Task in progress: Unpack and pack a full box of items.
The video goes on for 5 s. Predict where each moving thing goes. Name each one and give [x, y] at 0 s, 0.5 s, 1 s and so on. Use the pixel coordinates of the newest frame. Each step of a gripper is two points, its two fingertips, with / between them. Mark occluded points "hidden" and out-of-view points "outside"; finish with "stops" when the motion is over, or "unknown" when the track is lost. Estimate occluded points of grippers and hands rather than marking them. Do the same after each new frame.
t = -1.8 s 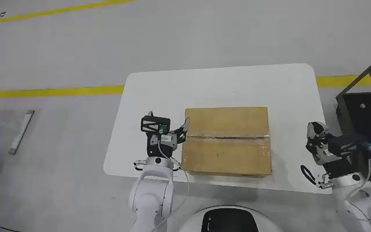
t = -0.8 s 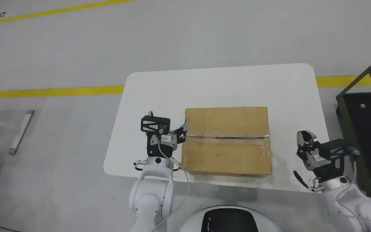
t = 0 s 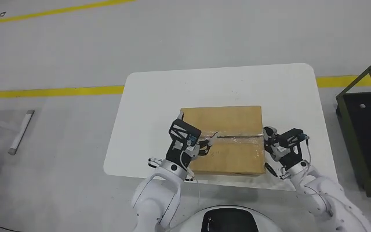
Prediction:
clear packing tape strip: [221, 137] [221, 137] [221, 137] [221, 137] [218, 138] [215, 138] [212, 138] [185, 135] [158, 133] [152, 133] [150, 132]
robot's left gripper: [179, 113]/[220, 135] [181, 114]/[221, 136] [230, 121]/[261, 156] [231, 117]/[258, 151] [230, 121]/[256, 153] [238, 126]/[248, 139] [234, 124]/[234, 124] [176, 98]/[177, 98] [136, 98]/[137, 98] [123, 103]/[126, 104] [105, 109]/[125, 109]
robot's right gripper: [261, 129]/[261, 129] [278, 130]/[279, 130] [294, 133]/[295, 133] [297, 135]/[298, 135] [295, 135]/[296, 135] [294, 137]/[294, 137] [296, 134]/[296, 134] [284, 122]/[285, 122] [255, 130]/[255, 130] [252, 132]/[253, 132] [252, 132]/[253, 132]

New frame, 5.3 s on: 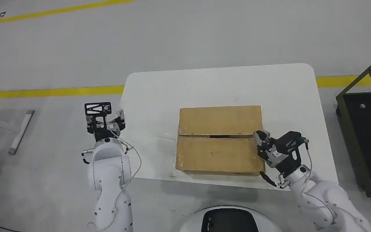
brown cardboard box: [220, 140] [220, 140] [220, 140] [220, 140] [220, 139] [220, 138] [220, 131] [220, 127] stops
clear packing tape strip: [149, 131] [151, 135] [167, 137] [167, 137] [167, 137] [167, 137] [167, 137] [166, 136] [166, 136] hidden hidden
robot's left gripper: [85, 115]/[125, 112] [71, 115]/[115, 110] [126, 105]/[167, 114] [198, 116]/[232, 141] [201, 111]/[226, 139] [199, 92]/[224, 120] [204, 64]/[228, 91] [206, 65]/[225, 92] [195, 66]/[225, 90] [158, 96]/[196, 111] [153, 100]/[192, 114]
robot's right gripper: [252, 133]/[253, 133] [254, 133]/[254, 133] [277, 126]/[278, 126] [299, 132]/[299, 132] [299, 135]/[299, 135] [300, 134]/[301, 134] [301, 133]/[302, 133] [304, 135]/[304, 135] [301, 131]/[301, 131] [274, 147]/[274, 146] [274, 144]/[274, 143]

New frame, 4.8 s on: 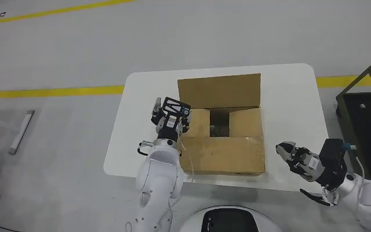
robot's right gripper: [274, 147]/[275, 146] [265, 140]/[273, 132] [252, 150]/[266, 132] [252, 150]/[259, 138] [259, 169]/[263, 152] [258, 192]/[260, 170] [257, 164]/[257, 164] [255, 180]/[259, 162] [254, 203]/[256, 176] [276, 162]/[291, 129] [247, 152]/[260, 126]

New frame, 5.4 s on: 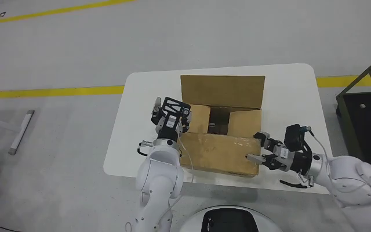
brown cardboard box: [220, 125] [221, 127] [222, 129] [219, 122] [218, 118] [220, 120] [222, 121] [223, 122] [223, 126] [223, 135] [223, 135]
robot's left gripper: [153, 100]/[192, 114] [153, 100]/[192, 114] [153, 100]/[192, 114] [153, 100]/[192, 114] [153, 100]/[192, 114] [162, 104]/[201, 120] [178, 112]/[211, 139] [181, 115]/[213, 144] [181, 116]/[213, 145] [178, 114]/[212, 139] [193, 118]/[224, 142]
robot's right gripper: [246, 160]/[255, 136] [244, 181]/[246, 156] [240, 172]/[243, 159] [249, 144]/[249, 144] [257, 149]/[257, 148] [258, 152]/[258, 152] [257, 159]/[259, 154] [284, 141]/[290, 126] [250, 155]/[250, 155] [248, 175]/[248, 175] [260, 152]/[260, 151]

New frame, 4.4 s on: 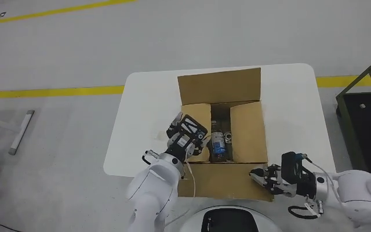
robot's left gripper: [176, 113]/[210, 139] [190, 117]/[223, 141] [188, 117]/[216, 139] [187, 117]/[206, 130] [166, 106]/[190, 119] [128, 100]/[163, 114] [130, 106]/[162, 118] [140, 90]/[183, 101] [211, 120]/[248, 138] [214, 126]/[250, 140] [220, 133]/[252, 135]
robot's right gripper: [248, 175]/[248, 175] [254, 159]/[254, 159] [269, 136]/[269, 136] [261, 135]/[261, 135] [252, 135]/[252, 135] [251, 135]/[251, 135] [252, 134]/[252, 134] [283, 120]/[284, 120] [295, 129]/[295, 129] [287, 135]/[288, 135] [274, 142]/[274, 142]

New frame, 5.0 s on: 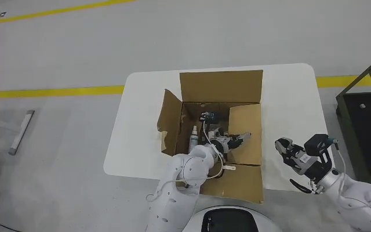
brown cardboard box: [216, 135] [219, 135] [222, 136] [225, 135] [228, 135] stops
robot's left gripper: [220, 133]/[252, 135] [226, 137]/[256, 136] [239, 132]/[270, 136] [263, 125]/[300, 138] [279, 136]/[319, 156] [276, 139]/[316, 158] [273, 139]/[311, 157] [239, 125]/[274, 139] [208, 132]/[242, 140] [207, 133]/[241, 141] [204, 138]/[237, 142]
robot's right gripper: [274, 142]/[274, 142] [269, 144]/[269, 144] [288, 133]/[306, 125] [309, 129]/[328, 120] [337, 116]/[346, 122] [322, 122]/[325, 127] [297, 127]/[298, 128] [296, 129]/[296, 129] [295, 127]/[295, 128] [296, 127]/[296, 127] [298, 125]/[298, 125]

